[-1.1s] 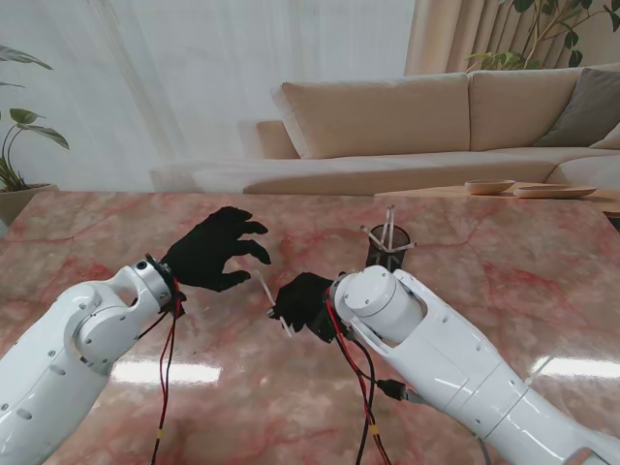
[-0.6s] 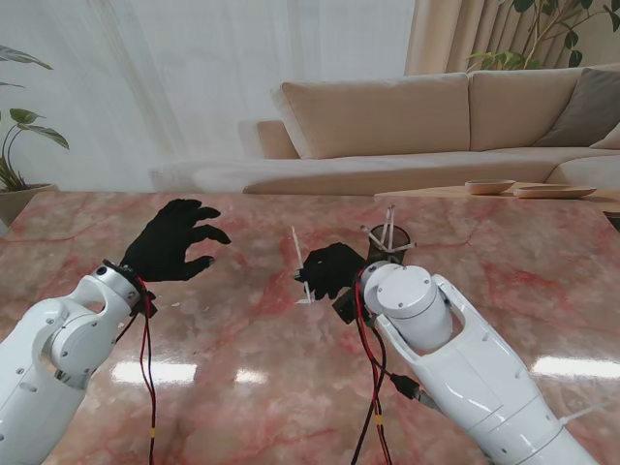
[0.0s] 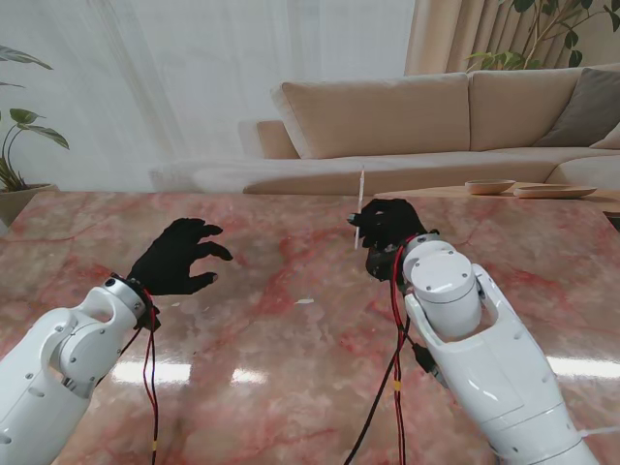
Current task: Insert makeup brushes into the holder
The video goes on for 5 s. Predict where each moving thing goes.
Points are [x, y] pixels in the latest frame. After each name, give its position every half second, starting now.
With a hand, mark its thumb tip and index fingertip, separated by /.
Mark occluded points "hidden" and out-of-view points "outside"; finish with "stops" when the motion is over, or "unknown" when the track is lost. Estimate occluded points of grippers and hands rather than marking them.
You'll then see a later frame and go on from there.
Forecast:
slim pale makeup brush: [359, 208] [401, 187] [417, 184] [414, 190] [409, 199] [404, 209] [400, 216] [394, 226] [388, 235] stops
left hand: [215, 277]/[231, 259] [217, 283]/[232, 263] [218, 289]/[233, 269] [219, 292]/[233, 272] [219, 295]/[233, 275] [219, 297]/[233, 277] [218, 297]/[232, 278] [217, 297]/[232, 278] [217, 297]/[232, 278] [219, 296]/[232, 275] [230, 290]/[238, 262]
right hand: [349, 218]/[356, 219] [389, 197]/[395, 199] [405, 195]/[411, 198] [402, 201]/[408, 204] [398, 208]/[404, 211] [394, 216]/[400, 220] [391, 220]/[397, 222] [390, 223]/[397, 219] [390, 225]/[396, 217] [388, 226]/[399, 209] [393, 229]/[407, 202]

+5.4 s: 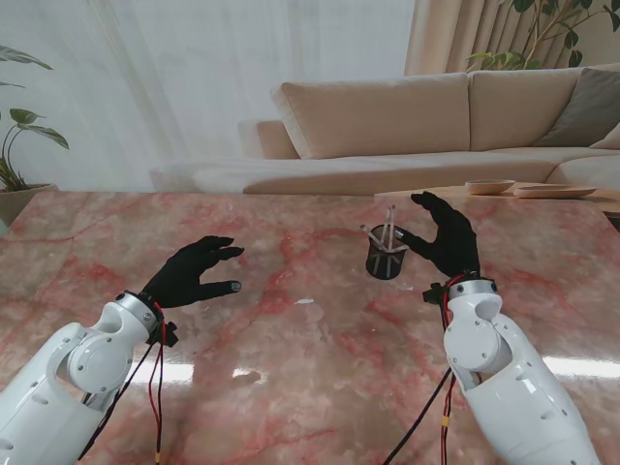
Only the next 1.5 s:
left hand: [239, 286]/[242, 251] [256, 279]/[259, 243] [268, 288]/[272, 250] [265, 293]/[269, 253]
right hand: [396, 232]/[413, 197] [376, 264]/[378, 222] [350, 293]/[349, 250] [349, 294]/[349, 250]

